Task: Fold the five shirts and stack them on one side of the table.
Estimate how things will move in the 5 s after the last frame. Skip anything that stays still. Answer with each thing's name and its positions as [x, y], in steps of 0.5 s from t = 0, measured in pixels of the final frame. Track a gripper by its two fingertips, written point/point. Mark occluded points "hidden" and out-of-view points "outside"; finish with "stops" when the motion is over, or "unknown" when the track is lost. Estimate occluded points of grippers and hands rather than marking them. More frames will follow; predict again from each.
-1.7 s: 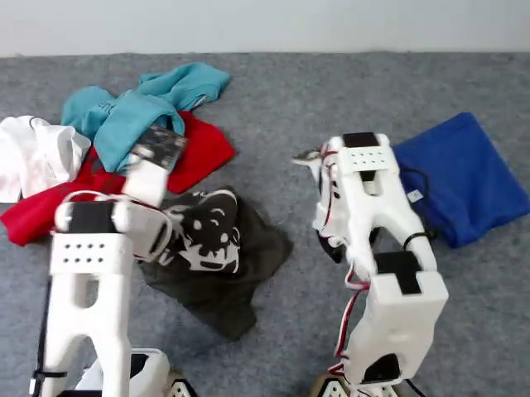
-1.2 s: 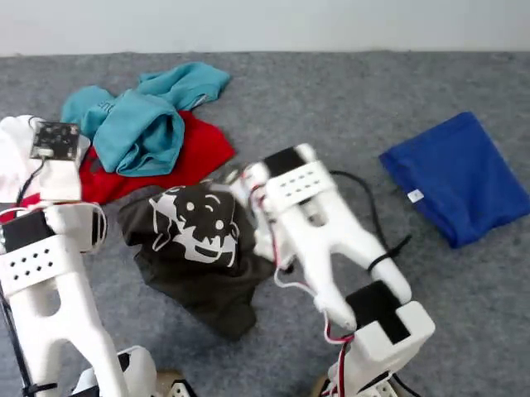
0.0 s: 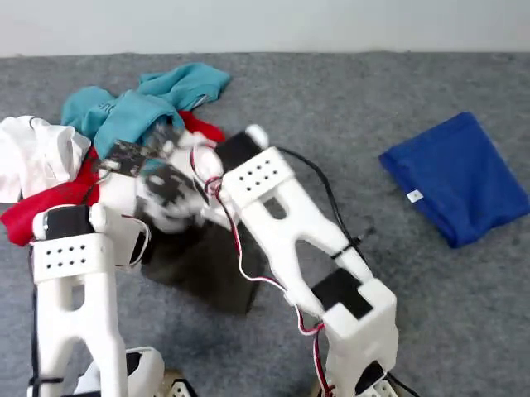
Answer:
dark olive printed shirt: [201, 237] [213, 213] [225, 192] [246, 215] [238, 238] [228, 246] [228, 246] [228, 245] [224, 246] [217, 250] [215, 249]
left gripper: [124, 251]/[142, 257] [124, 252]/[144, 258] [116, 253]/[137, 257] [115, 254]/[136, 258] [115, 254]/[137, 258] [71, 251]/[92, 251] [67, 249]/[89, 248] [77, 247]/[97, 247] [79, 246]/[100, 247] [63, 250]/[85, 248] [54, 253]/[77, 250]
right gripper: [214, 215]/[223, 210] [232, 171]/[241, 165] [257, 125]/[267, 120] [267, 137]/[277, 131] [229, 179]/[238, 174] [186, 222]/[197, 213] [221, 214]/[237, 201] [263, 209]/[283, 196] [248, 259]/[262, 249] [199, 270]/[213, 254] [187, 253]/[203, 235]

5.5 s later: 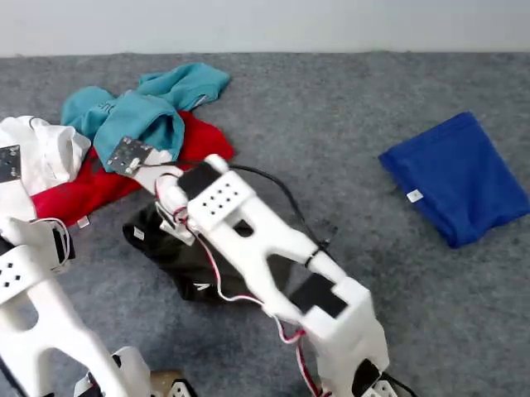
dark olive printed shirt: [214, 248] [214, 248] [214, 248] [216, 249] [213, 234] [249, 213] [301, 202] [305, 215] stops
left gripper: [46, 256]/[68, 251] [46, 256]/[68, 251] [46, 256]/[68, 251] [46, 256]/[68, 251] [46, 256]/[68, 251] [46, 256]/[69, 252] [67, 254]/[88, 252] [144, 241]/[164, 248] [144, 232]/[170, 239] [145, 224]/[175, 231] [145, 221]/[177, 228]
right gripper: [174, 236]/[193, 217] [168, 245]/[187, 227] [163, 251]/[178, 237] [173, 249]/[181, 242] [185, 211]/[193, 204] [262, 172]/[270, 167] [366, 161]/[379, 160] [392, 208]/[414, 210] [348, 232]/[371, 227] [304, 256]/[327, 243] [292, 258]/[310, 246]

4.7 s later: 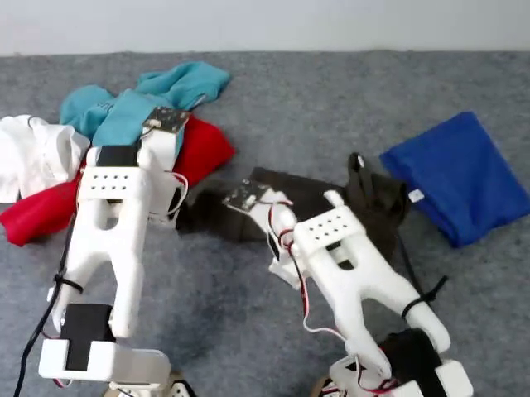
dark olive printed shirt: [305, 213] [305, 212] [299, 206] [279, 210] [259, 230] [256, 236] [256, 237] [253, 234] [274, 200] [287, 183] [287, 183]
left gripper: [145, 221]/[177, 227] [145, 222]/[177, 228] [145, 222]/[177, 229] [126, 223]/[160, 228] [95, 226]/[133, 228] [102, 226]/[140, 229] [123, 226]/[158, 232] [123, 226]/[160, 232] [123, 226]/[160, 232] [132, 225]/[166, 232] [205, 233]/[231, 251]
right gripper: [287, 265]/[310, 250] [296, 254]/[310, 244] [291, 220]/[301, 214] [249, 169]/[259, 162] [204, 166]/[219, 156] [225, 184]/[248, 170] [272, 218]/[300, 207] [287, 223]/[296, 219] [317, 138]/[326, 136] [315, 141]/[329, 137] [357, 150]/[385, 149]

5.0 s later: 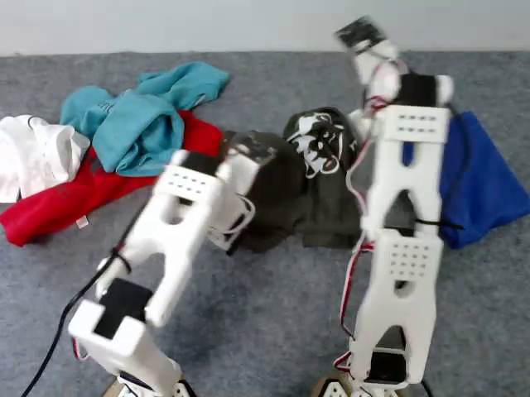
dark olive printed shirt: [287, 183] [287, 183] [288, 182] [287, 179] [278, 173] [254, 168] [249, 167] [250, 169] [254, 173] [259, 171] [257, 169]
left gripper: [205, 233]/[231, 251] [233, 227]/[259, 251] [242, 221]/[264, 240] [242, 211]/[253, 220] [195, 173]/[202, 178] [153, 161]/[160, 164] [149, 162]/[157, 165] [152, 167]/[159, 170] [152, 167]/[159, 170] [172, 157]/[180, 161] [153, 140]/[163, 142]
right gripper: [357, 150]/[385, 149] [388, 163]/[415, 166] [389, 179]/[416, 183] [387, 196]/[415, 199] [361, 231]/[389, 228] [290, 260]/[313, 245] [266, 249]/[288, 234] [269, 241]/[285, 231] [277, 233]/[286, 228] [306, 180]/[316, 177] [361, 156]/[371, 152]

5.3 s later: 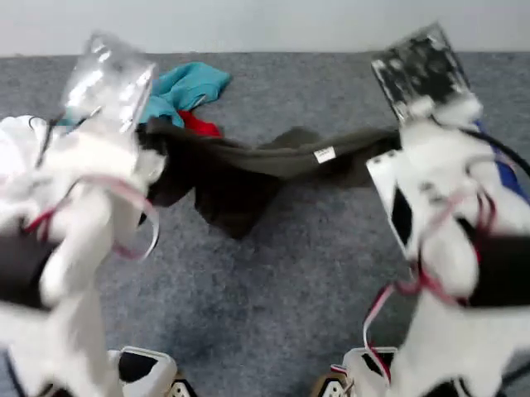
dark olive printed shirt: [255, 168] [261, 197] [274, 203] [267, 208] [244, 221] [245, 227] [330, 272] [372, 294] [354, 271] [343, 267] [340, 273]
left gripper: [142, 130]/[152, 131] [112, 136]/[126, 140] [143, 104]/[155, 108] [116, 97]/[128, 104] [35, 120]/[50, 130] [24, 128]/[42, 141] [14, 129]/[28, 137] [67, 120]/[79, 124] [129, 116]/[142, 120] [204, 159]/[220, 168] [276, 194]/[295, 209]
right gripper: [393, 141]/[404, 137] [399, 161]/[413, 157] [386, 148]/[399, 143] [402, 148]/[415, 142] [444, 171]/[460, 162] [460, 184]/[482, 172] [464, 187]/[487, 176] [439, 172]/[461, 163] [413, 147]/[429, 143] [404, 164]/[416, 163] [396, 183]/[407, 182]

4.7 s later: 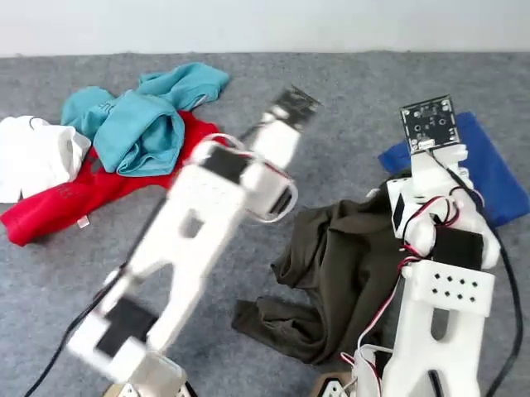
dark olive printed shirt: [340, 272] [340, 274] [340, 275] [339, 275] [337, 275] [336, 275] [336, 275] [336, 276] [337, 277] [333, 271] [326, 261]
left gripper: [253, 185]/[272, 198] [291, 201]/[310, 217] [304, 213]/[323, 230] [293, 223]/[312, 238] [277, 233]/[295, 245] [263, 243]/[282, 253] [262, 250]/[280, 264] [267, 257]/[282, 269] [277, 262]/[286, 270] [268, 241]/[275, 246] [247, 201]/[254, 206]

